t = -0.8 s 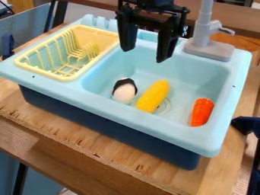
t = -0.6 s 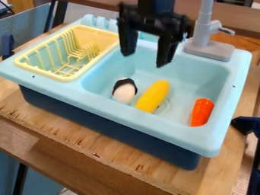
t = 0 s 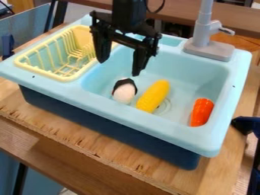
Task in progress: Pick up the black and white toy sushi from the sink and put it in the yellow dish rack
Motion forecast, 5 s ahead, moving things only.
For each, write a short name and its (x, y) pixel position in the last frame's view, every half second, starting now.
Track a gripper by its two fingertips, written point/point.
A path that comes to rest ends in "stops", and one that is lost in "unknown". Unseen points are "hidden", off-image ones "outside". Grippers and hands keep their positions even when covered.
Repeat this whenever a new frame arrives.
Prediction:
black and white toy sushi: (124, 91) (124, 91) (125, 92) (125, 92) (123, 63) (101, 36) (70, 44) (57, 46) (60, 54) (67, 67) (69, 70)
black robot gripper: (103, 61)/(136, 75) (103, 79)/(135, 89) (107, 88)/(135, 96) (111, 96)/(135, 103) (111, 70)/(134, 76) (88, 45)/(113, 48) (58, 53)/(82, 55) (44, 54)/(69, 56) (48, 62)/(72, 63) (55, 74)/(78, 72) (57, 67)/(85, 65)

